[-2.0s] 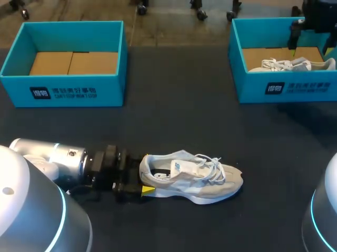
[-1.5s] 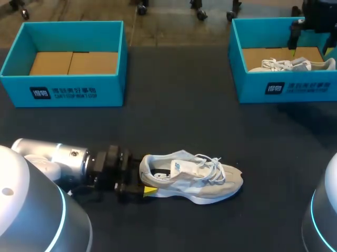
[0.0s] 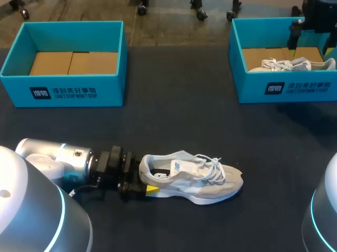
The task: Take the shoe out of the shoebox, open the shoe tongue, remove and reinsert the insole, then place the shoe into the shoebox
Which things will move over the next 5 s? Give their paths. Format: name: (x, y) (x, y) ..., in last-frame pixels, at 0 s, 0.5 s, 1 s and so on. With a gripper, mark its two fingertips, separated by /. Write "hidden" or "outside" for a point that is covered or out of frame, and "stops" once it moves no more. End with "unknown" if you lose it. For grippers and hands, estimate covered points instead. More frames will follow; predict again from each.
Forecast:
robot's right gripper: (293, 56)/(322, 54) (292, 54)/(322, 53) (272, 64)/(303, 64) (269, 63)/(301, 63) (248, 72)/(279, 75) (224, 87)/(255, 91) (223, 87)/(255, 91) (191, 111)/(222, 120) (189, 118)/(220, 127) (180, 126)/(212, 133) (157, 140)/(190, 142)

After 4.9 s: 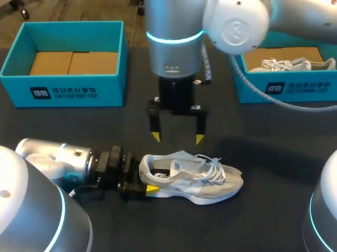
robot's right gripper: (161, 140)/(195, 142) (151, 149)/(184, 147) (155, 159)/(186, 153) (157, 167)/(186, 158) (162, 168)/(189, 157) (165, 170)/(193, 161) (172, 172)/(200, 164) (177, 168)/(205, 163) (179, 165)/(209, 162) (186, 162)/(200, 162) (187, 162)/(188, 162)

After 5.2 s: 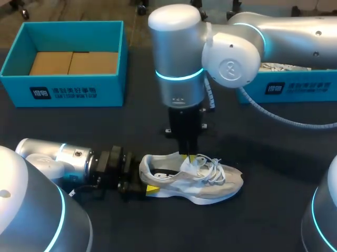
robot's right gripper: (189, 162)/(189, 162) (204, 160)/(205, 160) (218, 162)/(219, 162) (225, 166)/(226, 166) (226, 167)/(230, 169) (214, 158)/(243, 163) (189, 132)/(214, 131) (177, 131)/(178, 131) (167, 140)/(167, 140) (169, 147)/(169, 147) (162, 163)/(162, 163)

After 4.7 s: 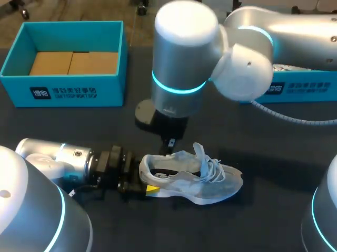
robot's right gripper: (168, 154)/(168, 154) (163, 163)/(163, 163) (168, 167)/(168, 167) (170, 169)/(170, 169) (169, 172)/(169, 172) (175, 175)/(175, 175) (182, 175)/(183, 171) (185, 177)/(187, 168) (185, 181)/(188, 169) (184, 188)/(186, 178) (184, 185)/(184, 184)

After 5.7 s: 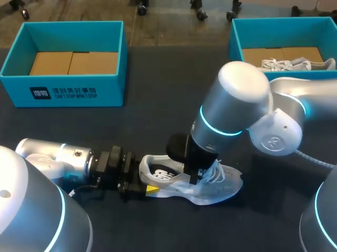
robot's right gripper: (184, 180)/(184, 179) (187, 177)/(187, 176) (188, 172)/(188, 171) (183, 166)/(183, 165) (184, 167)/(183, 162) (183, 168)/(183, 162) (183, 172)/(184, 164) (185, 173)/(187, 163) (185, 174)/(187, 163) (184, 178)/(186, 167) (184, 178)/(184, 177)

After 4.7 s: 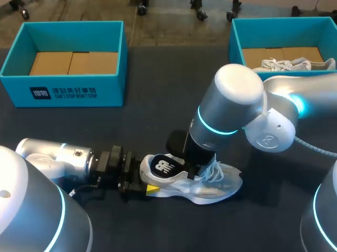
black insole with white logo: (191, 176) (189, 177) (188, 178) (191, 173) (183, 169) (177, 168) (174, 168) stops
robot's right gripper: (183, 179)/(185, 170) (184, 179)/(184, 178) (183, 174)/(183, 173) (190, 168)/(190, 167) (185, 164)/(185, 163) (172, 164)/(171, 164) (174, 166)/(167, 151) (177, 158)/(171, 146) (171, 155)/(169, 151) (167, 152)/(167, 152) (170, 155)/(167, 149)

